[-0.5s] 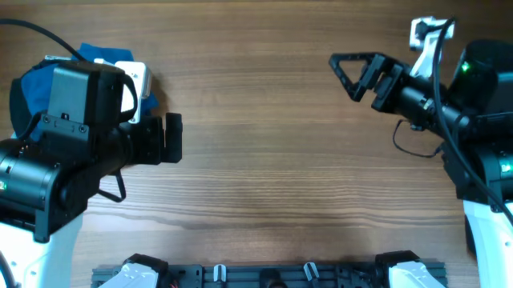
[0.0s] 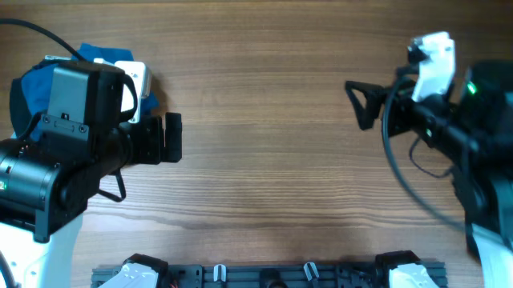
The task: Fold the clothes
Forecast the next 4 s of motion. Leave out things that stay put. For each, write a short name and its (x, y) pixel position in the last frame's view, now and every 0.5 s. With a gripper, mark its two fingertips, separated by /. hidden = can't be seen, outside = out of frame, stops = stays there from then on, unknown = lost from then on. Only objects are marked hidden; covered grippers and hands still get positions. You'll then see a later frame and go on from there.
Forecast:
robot's left gripper: (123, 123)/(179, 127) (122, 123)/(179, 127) (122, 123)/(179, 127) (122, 123)/(179, 127) (117, 70)/(173, 69) (108, 135)/(155, 131) (129, 150)/(171, 150) (137, 152)/(177, 153) (137, 152)/(177, 153)
robot's right gripper: (351, 85)/(400, 69) (360, 164)/(408, 147) (345, 162)/(386, 148) stops

